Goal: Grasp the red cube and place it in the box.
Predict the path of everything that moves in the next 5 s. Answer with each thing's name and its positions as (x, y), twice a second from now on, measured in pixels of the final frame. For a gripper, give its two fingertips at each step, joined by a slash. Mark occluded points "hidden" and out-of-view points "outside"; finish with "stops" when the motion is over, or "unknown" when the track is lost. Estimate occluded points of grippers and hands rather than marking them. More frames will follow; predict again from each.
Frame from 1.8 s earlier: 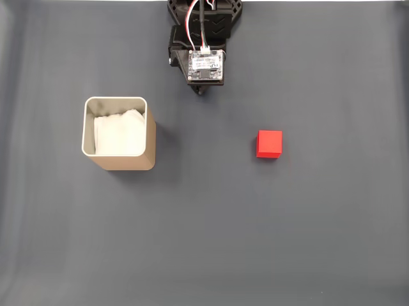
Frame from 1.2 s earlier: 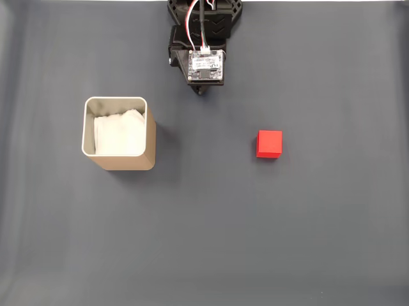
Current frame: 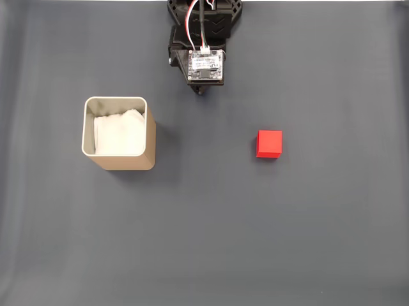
black robot gripper: (199, 94)/(201, 94) (199, 94)/(201, 94) (200, 94)/(203, 95) (198, 105)/(202, 106) (197, 112)/(202, 113) (204, 111)/(209, 112) (226, 102)/(231, 103) (258, 97)/(264, 98) (276, 102)/(289, 102) (270, 113)/(304, 113) (257, 126)/(305, 124)

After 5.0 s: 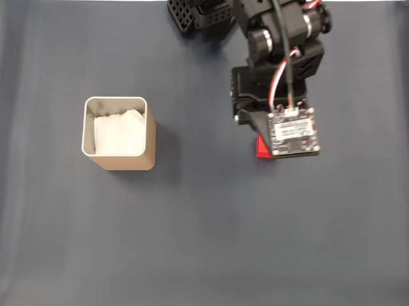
black robot gripper: (257, 126)/(305, 124) (252, 133)/(313, 134) (248, 132)/(306, 131) (246, 134)/(303, 132) (247, 138)/(304, 138) (249, 141)/(307, 141) (250, 141)/(308, 140) (251, 142)/(310, 140) (252, 144)/(311, 142) (252, 147)/(311, 144) (249, 145)/(307, 143)

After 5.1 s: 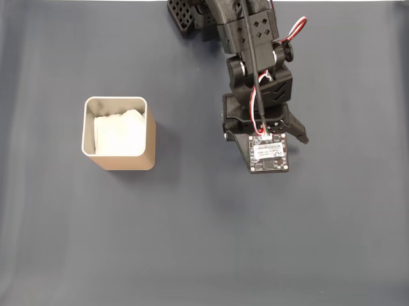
red cube: (269, 144) (269, 144) (264, 142) (260, 137) (242, 133) (215, 130) (188, 127) (159, 125) (130, 123) (112, 123) (109, 123)
black robot gripper: (249, 144)/(306, 142) (248, 144)/(298, 143) (249, 144)/(282, 144) (246, 139)/(274, 140) (228, 135)/(257, 136) (201, 132)/(232, 135) (173, 130)/(206, 134) (145, 124)/(178, 134) (117, 119)/(150, 134) (99, 115)/(132, 134) (96, 115)/(128, 133)

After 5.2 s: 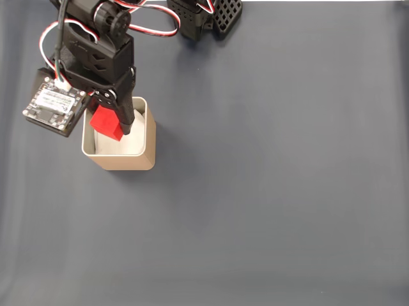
red cube: (107, 123) (124, 137) (125, 138) (122, 135) stops
black robot gripper: (95, 115)/(127, 133) (94, 116)/(138, 139) (94, 113)/(138, 135) (94, 108)/(135, 130) (105, 117)/(127, 130) (140, 133)/(145, 135) (188, 133)/(193, 135) (206, 120)/(211, 121) (207, 108)/(212, 109) (210, 97)/(213, 98) (208, 94)/(211, 95)

